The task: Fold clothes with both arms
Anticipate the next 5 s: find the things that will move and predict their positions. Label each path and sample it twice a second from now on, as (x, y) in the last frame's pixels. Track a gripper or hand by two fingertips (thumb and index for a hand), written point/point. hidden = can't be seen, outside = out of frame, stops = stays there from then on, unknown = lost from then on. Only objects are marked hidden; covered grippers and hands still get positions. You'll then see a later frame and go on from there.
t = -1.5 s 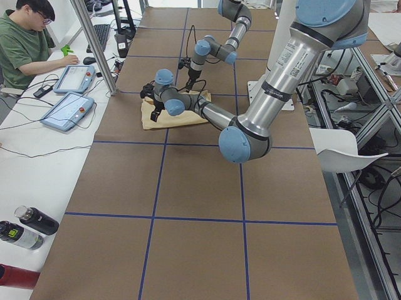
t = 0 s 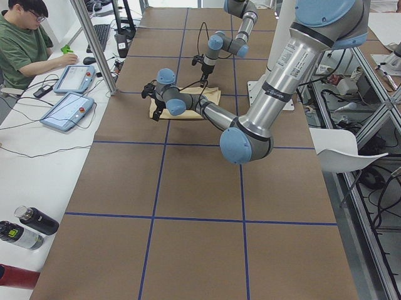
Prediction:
hand on the right: outside outside outside (62, 48)/(66, 49) (67, 52)/(72, 56) stops
robot's right gripper: (202, 87)/(202, 87) (193, 85)/(195, 81) (182, 90)/(187, 82) (183, 93)/(186, 82) (185, 94)/(186, 82) (185, 94)/(185, 83) (184, 97)/(184, 85) (184, 97)/(184, 85) (184, 95)/(183, 84) (183, 92)/(182, 80) (183, 86)/(181, 74)

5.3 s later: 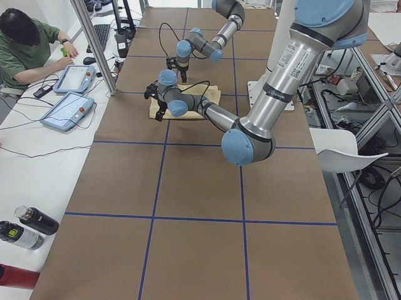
robot's left gripper: (160, 121)/(167, 109) (160, 120)/(167, 109) (163, 118)/(170, 106) (185, 116)/(190, 103) (207, 117)/(210, 105) (214, 118)/(215, 110) (215, 119)/(216, 111) (216, 119)/(216, 112) (216, 114)/(216, 113) stops
robot's right gripper: (184, 82)/(182, 71) (183, 80)/(181, 70) (179, 84)/(181, 75) (196, 80)/(198, 73) (203, 81)/(206, 75) (205, 82)/(207, 76) (205, 83)/(208, 76) (205, 83)/(208, 77) (206, 83)/(208, 77) (209, 86)/(213, 80) (211, 88)/(218, 84)

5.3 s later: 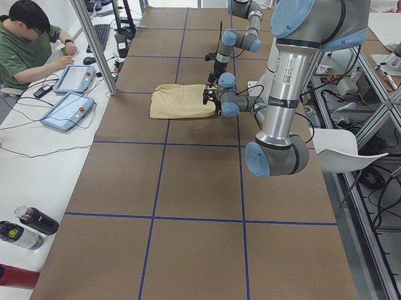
pale yellow garment: (185, 102) (185, 102) (185, 102) (186, 101) (189, 99) (195, 98) (201, 97) (203, 97) (200, 97) stops
robot's left gripper: (216, 113)/(216, 112) (216, 113)/(216, 112) (216, 113)/(216, 112) (216, 112)/(216, 111) (222, 99)/(222, 98) (235, 84)/(235, 83) (223, 92)/(223, 91) (207, 93)/(207, 92) (195, 98)/(195, 97) (187, 104)/(188, 98) (177, 106)/(182, 94)
robot's right gripper: (210, 91)/(217, 88) (209, 94)/(217, 91) (211, 93)/(216, 92) (214, 92)/(215, 92) (222, 80)/(223, 80) (232, 68)/(232, 68) (219, 74)/(219, 74) (208, 77)/(208, 77) (196, 79)/(196, 79) (188, 80)/(192, 78) (187, 79)/(196, 75)

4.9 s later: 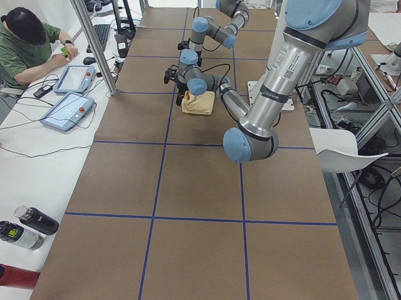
robot's left gripper: (180, 105)/(184, 94) (171, 107)/(178, 95) (171, 108)/(178, 96) (171, 108)/(178, 96) (171, 108)/(178, 96) (171, 109)/(178, 97) (171, 109)/(178, 97) (171, 109)/(178, 97) (171, 108)/(178, 96) (171, 108)/(178, 96) (167, 112)/(175, 100)
robot's right gripper: (185, 78)/(194, 74) (197, 89)/(202, 82) (197, 98)/(199, 88) (185, 94)/(186, 84) (171, 88)/(173, 79) (181, 84)/(183, 74) (195, 89)/(196, 78) (194, 88)/(195, 78) (184, 89)/(186, 79) (179, 86)/(181, 76) (179, 70)/(182, 62)

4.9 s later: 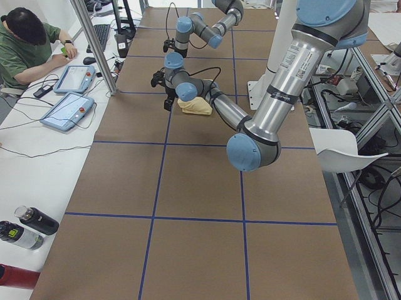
robot's left gripper: (170, 110)/(177, 98) (156, 123)/(166, 112) (149, 130)/(162, 120) (151, 139)/(163, 128) (143, 161)/(157, 149) (148, 194)/(163, 179) (164, 215)/(176, 195) (175, 220)/(185, 199) (182, 226)/(190, 204) (189, 228)/(196, 205) (191, 226)/(198, 204)
robot's right gripper: (177, 76)/(180, 68) (187, 50)/(188, 42) (195, 23)/(194, 16) (203, 12)/(202, 6) (208, 8)/(207, 2) (211, 6)/(210, 1) (208, 6)/(206, 0) stops

